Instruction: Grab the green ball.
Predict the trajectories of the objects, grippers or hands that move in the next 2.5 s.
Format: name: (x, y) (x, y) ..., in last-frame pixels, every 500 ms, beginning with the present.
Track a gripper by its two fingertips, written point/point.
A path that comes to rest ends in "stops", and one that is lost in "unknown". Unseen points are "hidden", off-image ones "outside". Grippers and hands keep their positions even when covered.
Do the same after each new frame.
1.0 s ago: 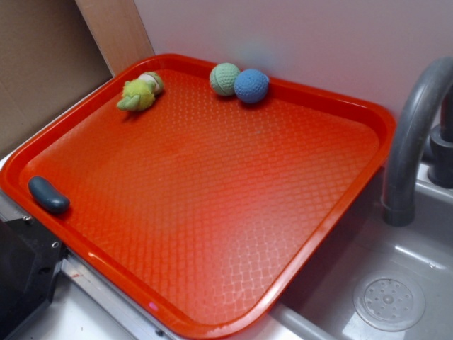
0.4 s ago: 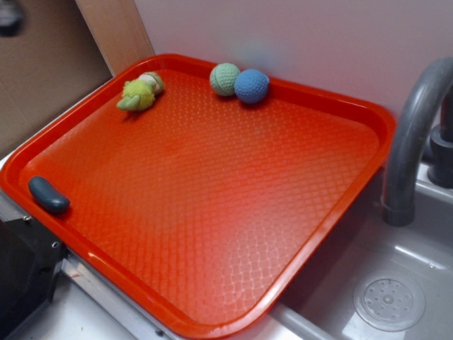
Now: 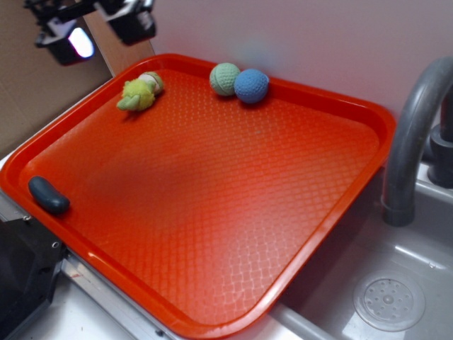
green ball: (226, 79) (226, 79) (226, 79) (224, 80) (212, 81) (201, 83)
blue ball: (251, 86) (251, 86) (251, 86) (250, 87) (244, 91) (238, 95)
robot's right gripper: (92, 50)/(140, 32) (144, 59)/(186, 40) (172, 69)/(211, 51) (200, 73)/(239, 57) (214, 78)/(243, 70) (215, 79)/(239, 73)

